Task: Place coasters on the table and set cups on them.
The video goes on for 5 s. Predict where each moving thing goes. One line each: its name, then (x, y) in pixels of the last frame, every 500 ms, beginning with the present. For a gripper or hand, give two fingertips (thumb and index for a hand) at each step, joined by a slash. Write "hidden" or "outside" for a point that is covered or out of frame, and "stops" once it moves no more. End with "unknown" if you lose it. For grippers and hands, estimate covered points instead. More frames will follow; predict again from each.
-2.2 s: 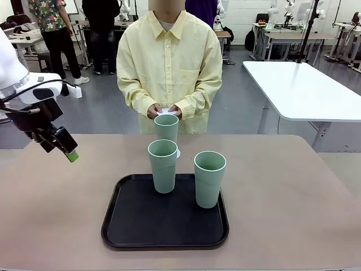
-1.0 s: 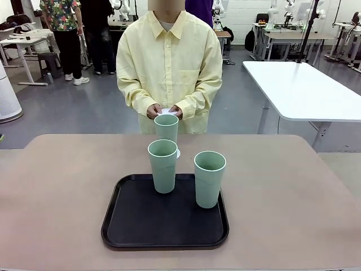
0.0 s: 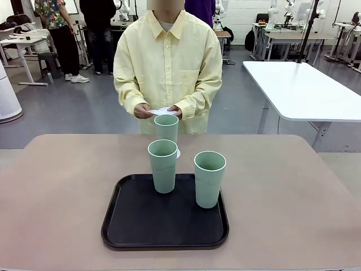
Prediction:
white scalloped coaster: (159, 112) (93, 143) (75, 155) (73, 158) stops
white scalloped coaster: (167, 111) (171, 112) (171, 113) (169, 113) (162, 114) (158, 115) (158, 114) (160, 114) (166, 113) (168, 113) (169, 113)
hand on the left: (151, 110)/(153, 115) (87, 139)/(81, 139) (69, 151)/(63, 149) (96, 131)/(91, 134) (144, 117)/(143, 120) (150, 115)/(150, 118) (152, 113)/(151, 117) (157, 112)/(156, 116) (163, 111)/(161, 115) stops
hand on the right: (168, 110)/(172, 115) (171, 110)/(175, 116) (172, 110)/(176, 116) (170, 111)/(174, 116) (163, 112)/(168, 116) (159, 114)/(163, 117) (159, 113)/(163, 117) (162, 112)/(166, 116) (168, 111)/(171, 115) (170, 112)/(173, 115) (171, 112)/(174, 115)
robot's left gripper: outside outside outside outside outside (11, 121)/(10, 124) (52, 146)/(55, 134) (84, 157)/(88, 144) (84, 157)/(89, 144) (105, 148)/(109, 134) (130, 150)/(137, 129)

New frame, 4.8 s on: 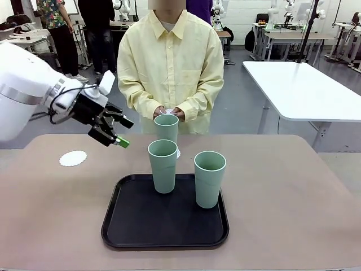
robot's left gripper: (127, 145)/(131, 127) (121, 160)/(130, 138) (126, 162)/(132, 144) (136, 171)/(141, 153) (135, 170)/(141, 153) (137, 176)/(143, 158) (143, 176)/(149, 158) (148, 174)/(153, 157) (154, 177)/(159, 160) (159, 181)/(164, 165) (166, 183)/(170, 169)

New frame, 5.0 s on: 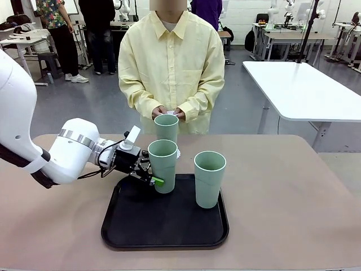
green plastic cup: (164, 166) (163, 165) (160, 152) (152, 118) (132, 107) (95, 90) (60, 77) (48, 75) (46, 75) (46, 77) (51, 103)
robot's left gripper: (166, 183)/(170, 169) (168, 181)/(172, 171) (164, 171)/(169, 157) (159, 141)/(164, 126) (157, 141)/(162, 126) (99, 106)/(102, 93) (67, 92)/(67, 81) (59, 89)/(57, 80) (59, 89)/(57, 81) (58, 92)/(58, 84) (55, 118)/(59, 109)

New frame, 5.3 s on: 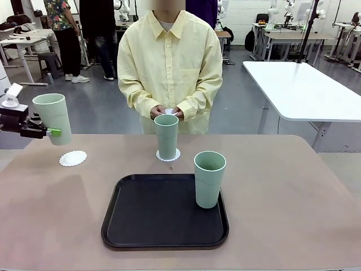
green plastic cup: (54, 119) (61, 126) (62, 128) (62, 129) (62, 135) (63, 139) (63, 140) stops
robot's left gripper: (60, 132)/(65, 122) (68, 140)/(73, 130) (68, 142)/(73, 133) (68, 143)/(73, 133) (68, 150)/(75, 139) (67, 153)/(74, 141) stops

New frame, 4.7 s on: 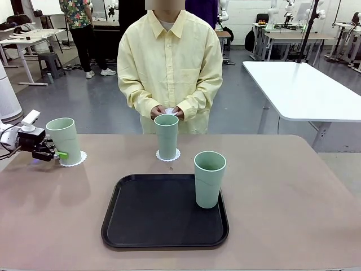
robot's left gripper: (67, 156)/(76, 143) (66, 156)/(75, 143) (62, 156)/(72, 144) (55, 152)/(65, 140) (43, 148)/(52, 135) (18, 137)/(23, 120) (8, 146)/(14, 129) (14, 142)/(10, 126) (24, 151)/(18, 137) (22, 149)/(16, 134) (22, 149)/(17, 134)

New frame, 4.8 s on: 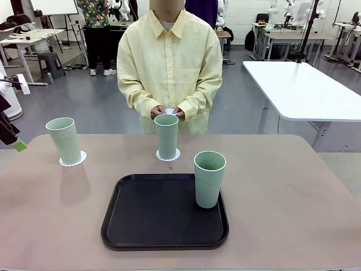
white scalloped coaster: (169, 113) (169, 113) (169, 113) (169, 114) (170, 114) (173, 113) (219, 126) (264, 152) (275, 165) stops
hand on the right: (173, 112)/(175, 115) (173, 113)/(175, 116) (173, 113)/(175, 116) (173, 114)/(176, 116) (174, 114)/(176, 116) (178, 113)/(177, 116) (222, 124)/(225, 124) (265, 147)/(271, 145) (267, 145)/(272, 147) (221, 126)/(223, 131) (153, 108)/(151, 113)
robot's left gripper: (22, 149)/(17, 134) (20, 156)/(14, 149) outside outside outside outside stops
robot's right gripper: outside outside outside outside outside outside outside outside outside outside (341, 140)/(334, 125)

